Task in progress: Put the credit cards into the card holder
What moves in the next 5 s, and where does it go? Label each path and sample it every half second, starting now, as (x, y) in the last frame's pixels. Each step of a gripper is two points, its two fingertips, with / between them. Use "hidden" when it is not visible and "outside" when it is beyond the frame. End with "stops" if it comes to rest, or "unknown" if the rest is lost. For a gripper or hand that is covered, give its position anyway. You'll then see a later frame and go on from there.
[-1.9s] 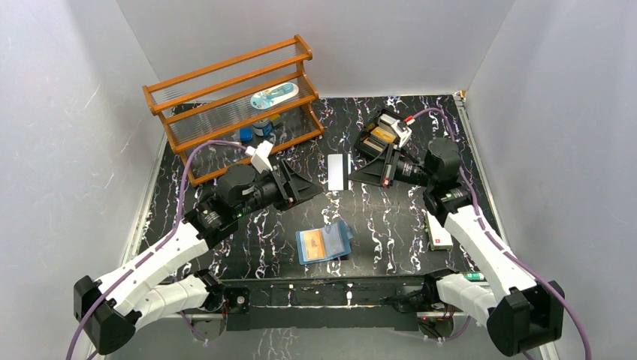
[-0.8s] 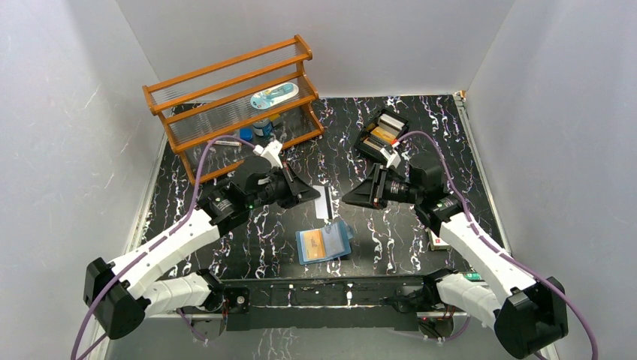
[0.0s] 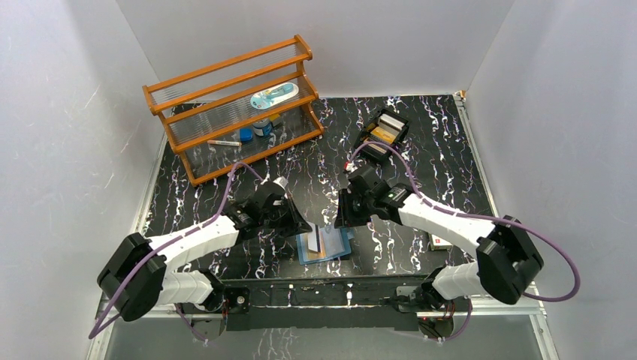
robot's right gripper: (335, 225)/(341, 225) (346, 241)/(350, 240) stops

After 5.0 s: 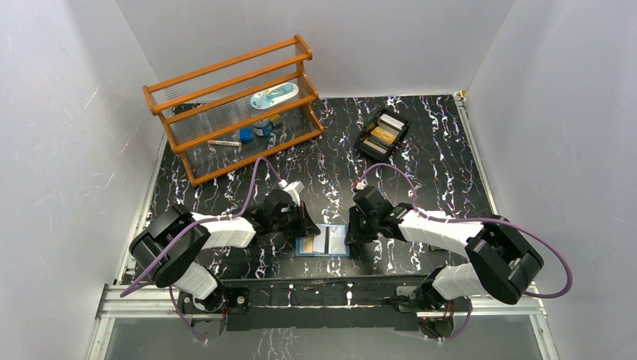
white card with black stripe: (321, 239) (323, 238) (323, 240) (318, 239) (310, 238) (305, 239) (305, 239) (310, 240) (315, 240) stops
blue card holder: (322, 241) (322, 241) (320, 242) (314, 240) (306, 240) (302, 240) (302, 240) (302, 240) (306, 241) stops
robot's left gripper: (317, 230)/(318, 230) (322, 230)/(323, 230) (317, 231)/(327, 228) (312, 230)/(324, 227) (303, 230)/(318, 226) (294, 227)/(311, 224) (295, 232)/(312, 228) (303, 235)/(319, 230) (310, 236)/(324, 229) (306, 237)/(322, 231) (290, 233)/(310, 227)
robot's right gripper: (346, 241)/(348, 241) (346, 241)/(348, 241) (345, 243)/(348, 244) (345, 244)/(347, 245) (345, 245)/(346, 246) (344, 245)/(346, 246) (342, 244)/(344, 244) (333, 244)/(335, 244) (330, 244)/(331, 245) (336, 244)/(338, 244) (336, 232)/(338, 233)

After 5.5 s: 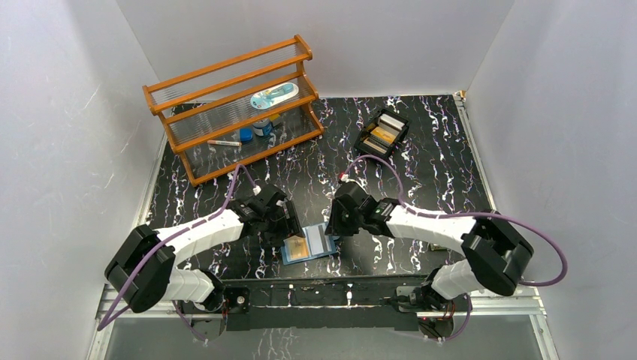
robot's left gripper: (284, 243)/(303, 235) (288, 239)/(307, 231) (293, 237)/(312, 229) (299, 233)/(317, 225) (300, 233)/(315, 226) (286, 231)/(297, 227) (276, 220)/(295, 218) (270, 218)/(290, 219) stops
robot's right gripper: (326, 232)/(329, 232) (328, 239)/(330, 239) (328, 239)/(330, 239) (328, 239)/(330, 239) (331, 240)/(333, 240) (335, 213)/(345, 213) (375, 149)/(387, 145) (388, 128)/(398, 122) (389, 128)/(396, 121) (392, 127)/(397, 121) (393, 123)/(396, 120)

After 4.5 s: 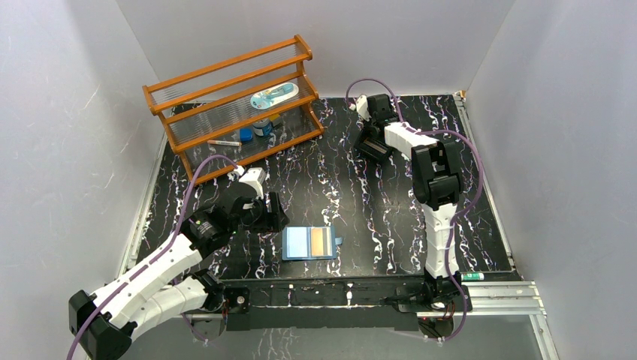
white card with black stripe: hidden hidden hidden hidden hidden hidden (374, 122) (351, 156) (329, 198) (321, 229) (316, 238)
robot's left gripper: (267, 219)/(288, 219) (266, 218)/(287, 219) (266, 219)/(287, 219) (265, 218)/(286, 218) (265, 218)/(286, 218) (266, 219)/(286, 218) (270, 231)/(288, 227) (277, 241)/(287, 237) (282, 246)/(286, 244) stops
robot's right gripper: (390, 129)/(396, 122) (394, 123)/(396, 120) (393, 125)/(397, 120) (393, 125)/(396, 122) (394, 124)/(396, 122) (396, 120)/(396, 120) (389, 117)/(389, 117) (347, 166)/(347, 166) (327, 212)/(327, 212) (325, 232)/(325, 232) (323, 239)/(323, 239)

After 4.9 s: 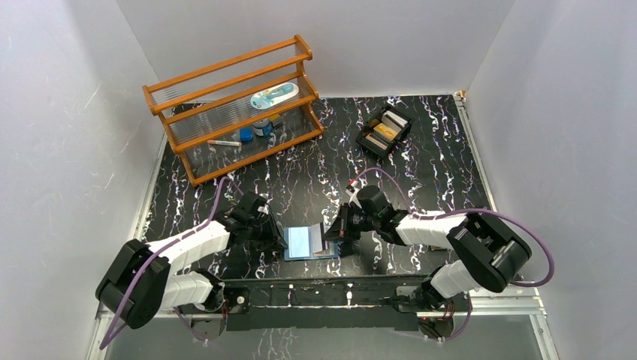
white card with black stripe: (317, 238) (315, 240) (311, 240) (306, 241) (307, 241) (304, 243) (303, 246) stops
robot's left gripper: (283, 247)/(286, 246) (284, 247)/(287, 246) (284, 247)/(287, 246) (285, 248)/(288, 246) (286, 248)/(289, 246) (287, 247)/(290, 246) (286, 248)/(289, 246) (282, 243)/(287, 241) (271, 215)/(293, 211) (258, 213)/(286, 213) (255, 214)/(283, 214)
robot's right gripper: (324, 237)/(324, 237) (321, 240)/(321, 240) (317, 241)/(317, 241) (310, 242)/(312, 242) (314, 240)/(320, 240) (305, 244)/(311, 244) (304, 246)/(310, 245) (307, 244)/(316, 243) (330, 186)/(341, 183) (375, 131)/(385, 126) (390, 118)/(396, 112)

